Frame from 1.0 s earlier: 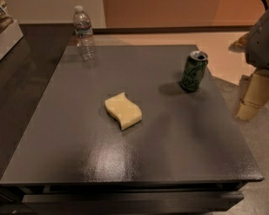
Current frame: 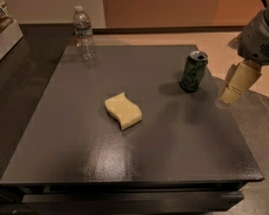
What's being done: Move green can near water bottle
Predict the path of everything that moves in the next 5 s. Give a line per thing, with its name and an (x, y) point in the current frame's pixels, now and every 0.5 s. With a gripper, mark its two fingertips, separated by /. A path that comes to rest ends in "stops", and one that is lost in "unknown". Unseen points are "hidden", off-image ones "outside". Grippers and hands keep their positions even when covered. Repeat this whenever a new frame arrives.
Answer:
green can: (194, 71) (194, 71) (194, 71) (194, 71) (194, 71) (195, 70) (189, 62) (176, 52) (156, 44) (142, 42) (128, 39)
robot gripper with tan fingers: (220, 105)/(219, 92) (209, 94)/(210, 82) (198, 86)/(201, 75) (191, 81)/(195, 69) (186, 77)/(190, 65) (188, 70)/(191, 63) (182, 62)/(185, 55) (170, 53)/(173, 45) (150, 45)/(154, 38) (136, 43)/(140, 36) (121, 40)/(126, 33)

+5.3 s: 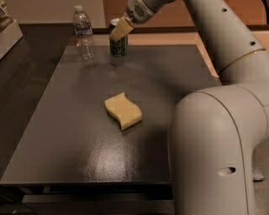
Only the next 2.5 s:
green can: (119, 37) (110, 37) (104, 39) (104, 45) (104, 50) (104, 49)
robot gripper with tan fingers: (112, 39)/(116, 32) (103, 38)/(108, 31) (97, 41)/(102, 34) (96, 45)/(102, 40) (97, 50)/(103, 44) (96, 50)/(102, 44)

